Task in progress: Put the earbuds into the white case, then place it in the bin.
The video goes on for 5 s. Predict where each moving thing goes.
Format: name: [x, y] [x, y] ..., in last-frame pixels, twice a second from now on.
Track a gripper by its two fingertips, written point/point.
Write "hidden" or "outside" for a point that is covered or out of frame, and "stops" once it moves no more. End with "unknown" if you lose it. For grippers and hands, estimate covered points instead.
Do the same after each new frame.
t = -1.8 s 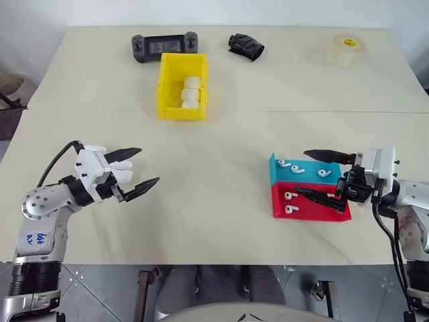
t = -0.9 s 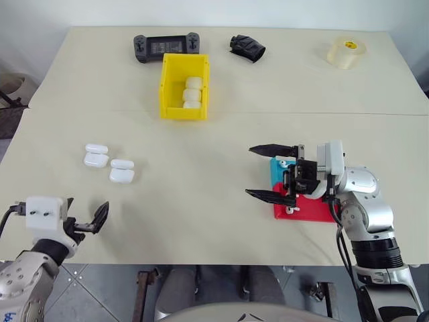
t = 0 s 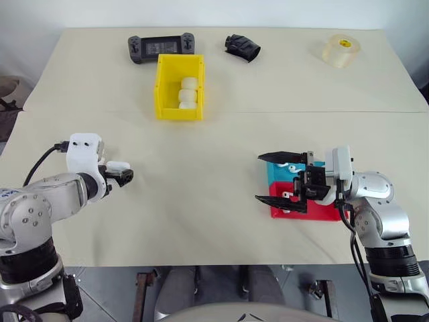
white earbud charging case: [119, 172] [119, 172] [119, 172] [119, 172] [133, 158] [168, 154] [211, 172] [245, 195] [256, 202] [248, 196] [249, 195]
white earbud: [290, 196] [290, 196] [290, 196] [290, 196] [290, 196] [290, 196] [290, 196] [290, 196] [290, 196] [290, 197] [287, 204]
left gripper: [99, 172]/[132, 172] [102, 178]/[132, 178] [106, 179]/[132, 179] [107, 179]/[131, 179] [124, 161]/[146, 168] [163, 152]/[180, 170] [207, 164]/[219, 192] [242, 181]/[252, 218] [253, 186]/[262, 225] [245, 182]/[255, 219] [245, 181]/[256, 217]
right gripper: [257, 157]/[255, 197] [256, 157]/[252, 197] [256, 157]/[251, 196] [256, 157]/[251, 195] [259, 156]/[253, 195] [281, 157]/[270, 195] [323, 169]/[307, 205] [349, 187]/[334, 223] [322, 190]/[312, 224] [297, 192]/[289, 223] [294, 200]/[286, 221]

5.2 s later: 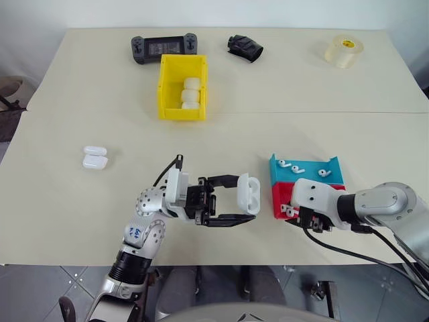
white earbud: [292, 213] [292, 213] [292, 213] [292, 213] [296, 214] [317, 215] [334, 216] [334, 216] [338, 217] stops
right gripper: [292, 204]/[285, 221] [300, 202]/[293, 220] [295, 205]/[287, 225] [292, 206]/[285, 224] [295, 207]/[289, 223] [307, 200]/[301, 223] [324, 197]/[317, 225] [332, 198]/[326, 225] [337, 206]/[329, 230] [337, 207]/[328, 229] [337, 211]/[330, 225]

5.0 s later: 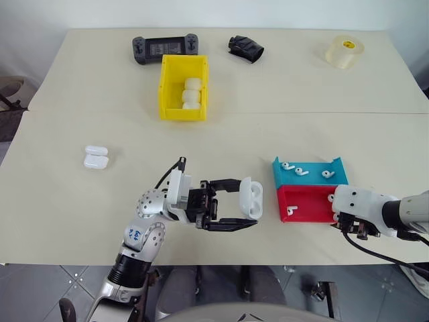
white earbud charging case: [251, 199] [251, 199] [251, 199] [250, 200] [249, 188] [251, 179] [253, 171] [253, 172] [249, 172] stops
white earbud: [339, 217] [340, 219] [341, 219] [336, 209] [304, 148] [287, 148] [267, 156] [266, 159] [259, 160] [256, 163] [253, 165]
left gripper: [247, 185]/[258, 221] [247, 185]/[258, 221] [247, 185]/[258, 221] [246, 187]/[256, 223] [245, 176]/[253, 212] [247, 171]/[256, 204] [249, 165]/[259, 197] [249, 166]/[258, 197] [245, 166]/[253, 197] stops
right gripper: [337, 211]/[330, 225] [340, 215]/[334, 228] [341, 217]/[339, 224] [337, 203]/[331, 213] [302, 141]/[294, 152] [287, 140]/[278, 150] [267, 148]/[258, 158] [266, 150]/[257, 161] [260, 150]/[252, 161] [284, 159]/[272, 177] [315, 170]/[298, 196]

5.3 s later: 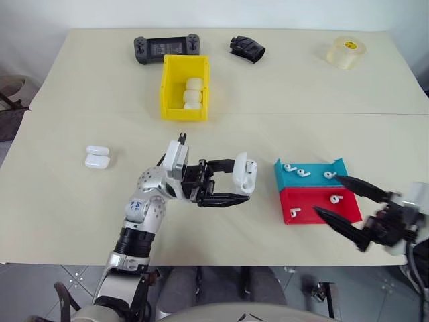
white earbud charging case: [245, 174] [239, 182] [241, 183] [244, 181] [245, 180] [245, 180] [246, 178] [246, 167] [244, 155] [247, 147] [249, 140]
white earbud: [251, 167] [244, 175] [245, 175] [248, 173] [249, 173] [250, 172] [251, 170] [250, 160] [249, 148] [252, 139] [255, 133]
white earbud: [302, 172] [302, 172] [302, 172] [302, 172] [302, 172] [302, 169] [302, 167] [289, 147] [273, 128] [266, 135] [259, 143]
left gripper: [241, 165]/[250, 197] [236, 173]/[246, 204] [237, 173]/[248, 204] [240, 171]/[251, 203] [241, 171]/[252, 203] [242, 170]/[252, 202] [243, 167]/[253, 200] [242, 159]/[253, 190] [240, 150]/[253, 177] [243, 142]/[257, 169] [245, 137]/[259, 163]
right gripper: [333, 176]/[314, 207] [343, 158]/[329, 188] [322, 149]/[317, 178] [306, 155]/[304, 180] [300, 159]/[299, 178] [299, 163]/[298, 174] [298, 163]/[297, 171] [286, 141]/[283, 151] [273, 119]/[268, 129] [267, 128]/[261, 138] [261, 137]/[255, 146]

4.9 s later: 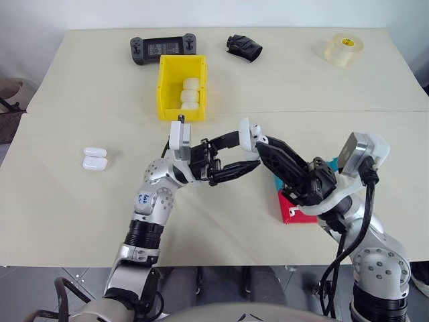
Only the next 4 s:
white earbud charging case: [250, 140] [248, 148] [247, 159] [249, 169] [251, 168] [221, 116] [184, 78] [177, 97] [176, 99]
white earbud: [255, 131] [254, 141] [253, 153] [251, 156] hidden hidden hidden hidden hidden
white earbud: [260, 142] [257, 153] [253, 164] [251, 168] hidden hidden hidden hidden hidden
left gripper: [246, 135]/[260, 162] [244, 144]/[257, 171] [244, 153]/[253, 181] [247, 159]/[251, 186] [248, 156]/[252, 182] [214, 110]/[227, 129] [180, 66]/[203, 78] [182, 99]/[202, 120] [180, 148]/[190, 179]
right gripper: [262, 135]/[256, 144] [260, 147]/[253, 158] [268, 155]/[259, 171] [262, 159]/[254, 174] [251, 170]/[249, 175] [295, 165]/[286, 176] [320, 155]/[300, 177] [319, 156]/[297, 180] [320, 158]/[300, 184]

